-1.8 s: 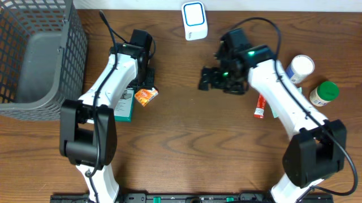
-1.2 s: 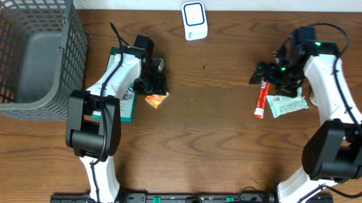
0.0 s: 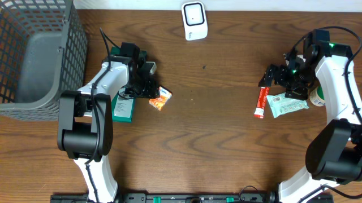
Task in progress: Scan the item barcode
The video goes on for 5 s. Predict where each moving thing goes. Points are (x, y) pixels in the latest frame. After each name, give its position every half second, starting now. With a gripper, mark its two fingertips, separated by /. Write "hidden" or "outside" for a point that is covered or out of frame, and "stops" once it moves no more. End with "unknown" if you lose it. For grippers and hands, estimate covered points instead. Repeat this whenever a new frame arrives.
small orange packet: (160, 98) (162, 98) (162, 99) (165, 85) (168, 61) (170, 45) (175, 34) (184, 27) hidden hidden hidden
robot's left gripper: (147, 95)/(159, 97) (150, 93)/(162, 94) (151, 96)/(163, 98) (162, 91)/(163, 91) (161, 52)/(161, 51) (164, 46)/(164, 46) (166, 30)/(166, 30) outside outside (187, 3)/(188, 4) (195, 37)/(197, 38)

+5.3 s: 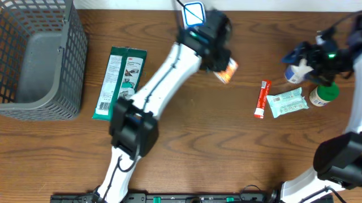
small orange packet: (226, 70) (264, 103) (265, 102) (265, 102) (265, 102) (265, 102) hidden (265, 102) stops
green 3M pouch: (120, 84) (120, 84) (120, 84) (120, 84) (126, 85) (140, 90) (164, 94) (169, 94) (173, 94) (184, 90) (191, 92)
robot's left gripper: (223, 67)/(224, 68) (264, 94)/(281, 103) (182, 51)/(202, 57) (104, 65)/(122, 64) (101, 88)/(117, 86) (125, 100)/(139, 96) (148, 101)/(162, 98) (151, 104)/(165, 102) (160, 107)/(175, 106) (160, 90)/(174, 88) (109, 55)/(128, 49)
robot's right gripper: (284, 60)/(304, 76) (297, 64)/(315, 82) (283, 65)/(302, 82) (201, 77)/(223, 81) (179, 97)/(202, 98) (183, 105)/(205, 108) (190, 98)/(209, 102) (172, 108)/(189, 111) (181, 108)/(184, 109) (188, 102)/(188, 102) (203, 100)/(203, 100)

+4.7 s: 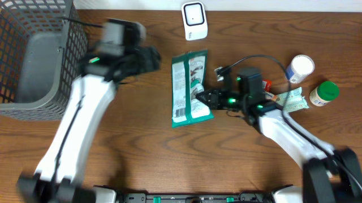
green 3M pouch: (191, 88) (191, 95) (190, 101) (190, 108) (185, 110) (183, 111) (198, 108) (229, 93) (203, 83) (184, 74) (174, 45)
robot's left gripper: (142, 61)/(159, 58) (107, 61)/(125, 54) (137, 81)/(152, 77) (157, 103)/(170, 102) (159, 106)/(172, 105) (165, 106)/(177, 106) (146, 74)/(159, 71) (92, 61)/(109, 54) (80, 62)/(100, 52) stops
robot's right gripper: (196, 97)/(196, 97) (211, 106)/(211, 106) (199, 122)/(203, 123) (200, 112)/(214, 117) (189, 110)/(197, 112) (191, 115)/(191, 115) (204, 110)/(204, 110) (244, 96)/(244, 96) (205, 97)/(205, 97) (182, 74)/(182, 74) (174, 36)/(174, 36)

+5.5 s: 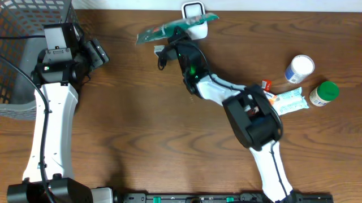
green 3M pouch: (177, 28) (170, 17) (171, 17) (209, 27) (230, 44) (240, 65) (248, 82) stops
robot's right gripper: (176, 26)/(176, 26) (171, 20)/(171, 20) (174, 22)/(174, 22) (190, 16)/(190, 16) (246, 58)/(246, 58) (248, 65)/(272, 65) (249, 59)/(274, 58) (255, 64)/(281, 63) (310, 100)/outside (285, 146)/(332, 137) (273, 112)/(315, 106)

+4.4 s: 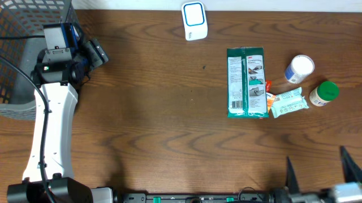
robot's left gripper: (78, 63)/(100, 51) (78, 63)/(100, 51) (78, 63)/(100, 51) (78, 63)/(100, 51) (78, 63)/(100, 51) (70, 67)/(94, 54) (46, 123)/(76, 110) (57, 131)/(85, 123) (57, 109)/(86, 107) (82, 111)/(105, 106) (90, 119)/(113, 113)
robot's right gripper: (290, 154)/(338, 145) (275, 114)/(317, 107) (269, 109)/(306, 106) (260, 116)/(291, 114) stops

